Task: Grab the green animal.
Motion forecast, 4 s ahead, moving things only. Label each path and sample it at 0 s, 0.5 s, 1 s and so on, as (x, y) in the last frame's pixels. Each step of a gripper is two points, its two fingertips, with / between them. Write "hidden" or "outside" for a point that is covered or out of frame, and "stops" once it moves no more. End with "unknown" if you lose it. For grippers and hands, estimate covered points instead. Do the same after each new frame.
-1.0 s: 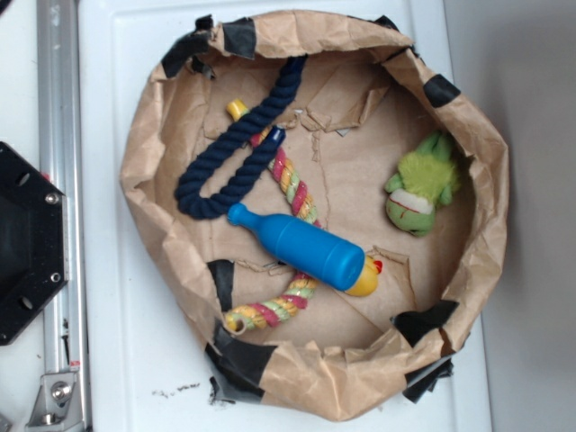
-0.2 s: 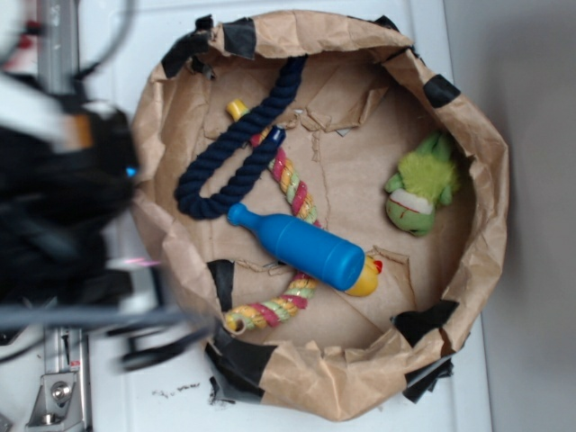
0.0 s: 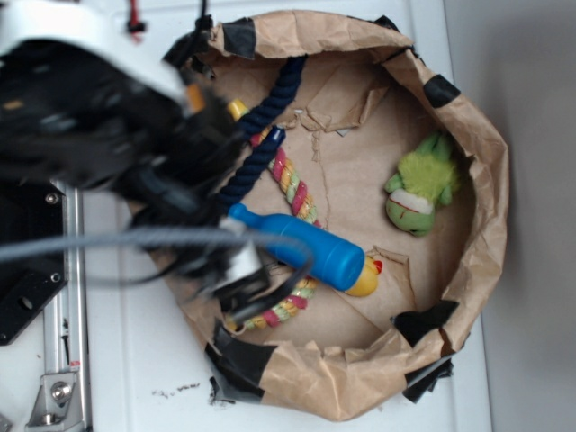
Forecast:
green plush animal: (421, 184) (421, 184) (421, 184) (417, 179) (396, 175) (401, 174) (406, 173) (407, 173) (389, 165)
black robot gripper: (203, 229)/(203, 158) (323, 207)/(311, 146) (423, 220)/(416, 153) (431, 212)/(412, 157) (383, 216)/(378, 153) (376, 212)/(367, 148) (369, 207)/(356, 144) (418, 196)/(386, 152) (405, 180)/(378, 149)

